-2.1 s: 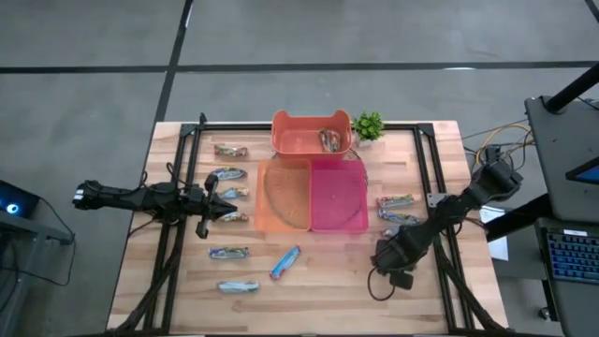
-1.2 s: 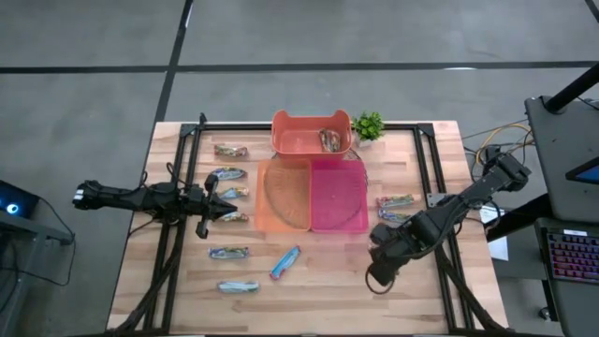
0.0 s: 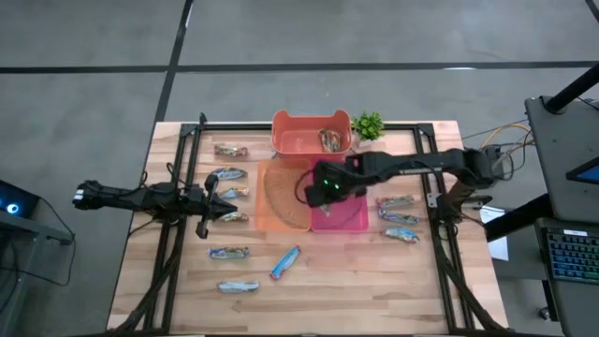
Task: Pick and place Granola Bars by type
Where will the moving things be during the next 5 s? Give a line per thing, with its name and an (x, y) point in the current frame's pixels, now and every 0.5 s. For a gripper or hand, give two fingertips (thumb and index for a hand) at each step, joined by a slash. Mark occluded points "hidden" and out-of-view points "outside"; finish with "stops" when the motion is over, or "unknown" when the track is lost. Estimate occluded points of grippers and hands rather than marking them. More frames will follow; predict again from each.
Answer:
silver-brown granola bar: (323, 203) (321, 176) (319, 149) (319, 144) (319, 143) (316, 136) (316, 139) (316, 141) (316, 141) (315, 140) hidden
human hand: outside outside outside outside outside (325, 335)/(367, 331) (294, 335)/(356, 325) (285, 335)/(354, 321) (308, 335)/(362, 325) outside outside
robot's right gripper: (323, 200)/(323, 200) (316, 167)/(316, 167) (311, 142)/(311, 142) (318, 146)/(318, 146) (319, 140)/(319, 140) (313, 135)/(314, 135) (315, 140)/(315, 140) (316, 144)/(317, 144) (313, 140)/(320, 139) (305, 131)/(312, 126) (301, 166)/(306, 157)

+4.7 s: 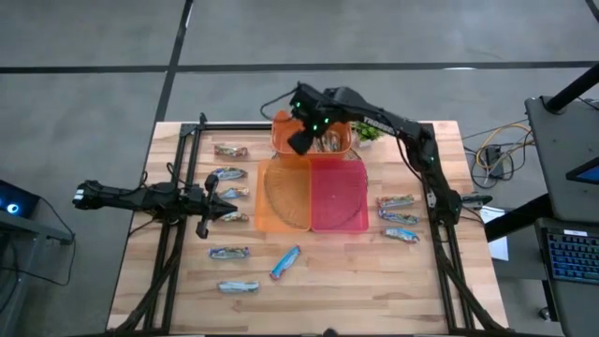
dark blue granola bar: (398, 217) (398, 217) (398, 217) (398, 217) (398, 217) (398, 217) (398, 217) (398, 217) (399, 214) (403, 207) (401, 203)
robot's right gripper: (300, 143)/(307, 136) (309, 181)/(313, 172) (344, 213)/(349, 199) (375, 222)/(379, 206) (396, 226)/(400, 211) (398, 223)/(404, 211) (398, 223)/(404, 212) (401, 223)/(403, 219) (405, 216)/(405, 215) (412, 211)/(412, 211) (405, 208)/(405, 208)

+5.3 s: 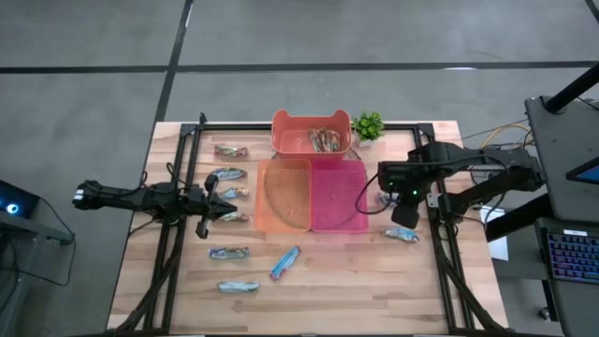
dark blue granola bar: (399, 200) (386, 198) (355, 199) (320, 201) (312, 204) (302, 206) (296, 208) (291, 211) (289, 213) (289, 217) (289, 221)
robot's right gripper: (401, 209)/(401, 209) (392, 207)/(392, 207) (361, 205)/(361, 205) (325, 206)/(325, 206) (318, 206)/(318, 206) (307, 207)/(307, 206) (297, 207)/(297, 207) (290, 208)/(290, 208) (290, 210)/(290, 210) (292, 216)/(292, 216) (294, 223)/(294, 222)

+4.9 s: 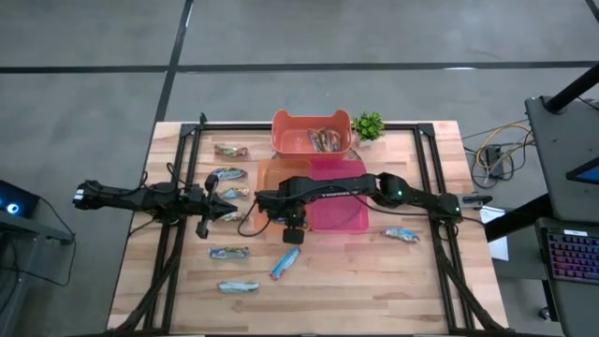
robot's right gripper: (294, 222)/(294, 222) (294, 225)/(294, 221) (293, 217)/(293, 209) (314, 209)/(314, 198) (343, 209)/(342, 196) (374, 203)/(373, 190) (395, 193)/(392, 181) (397, 202)/(396, 191) (395, 204)/(394, 188) (401, 205)/(399, 190) (402, 205)/(401, 194)

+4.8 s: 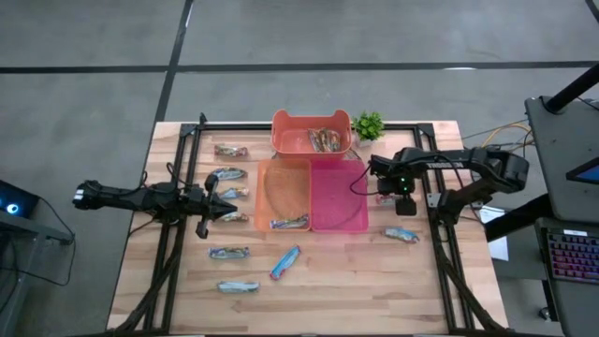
red and green granola bar: (395, 200) (395, 199) (394, 193) (399, 189) (385, 198) (363, 206) (342, 215) (335, 220) stops
robot's right gripper: (402, 206)/(401, 192) (401, 202)/(400, 197) (399, 194)/(399, 194) (407, 190)/(407, 190) (392, 200)/(392, 200) (364, 205)/(364, 205) (345, 216)/(345, 216) (344, 221)/(344, 221) (343, 223)/(343, 223) (343, 225)/(344, 219) (344, 215)/(345, 205)

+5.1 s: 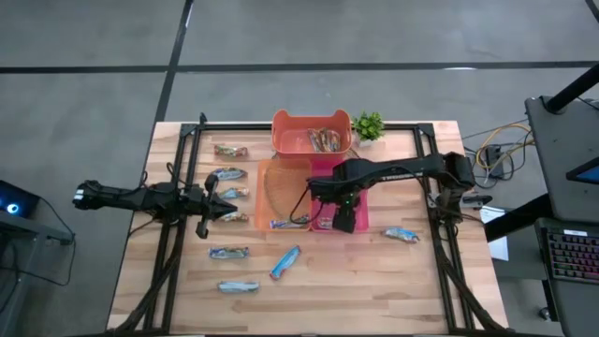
robot's right gripper: (345, 214)/(347, 204) (351, 213)/(354, 203) (374, 219)/(377, 208) (392, 232)/(396, 218) (402, 239)/(408, 223) (404, 245)/(409, 229) (401, 245)/(406, 230) (405, 244)/(407, 238) (406, 241)/(406, 240) (407, 235)/(407, 234) (401, 229)/(401, 228)

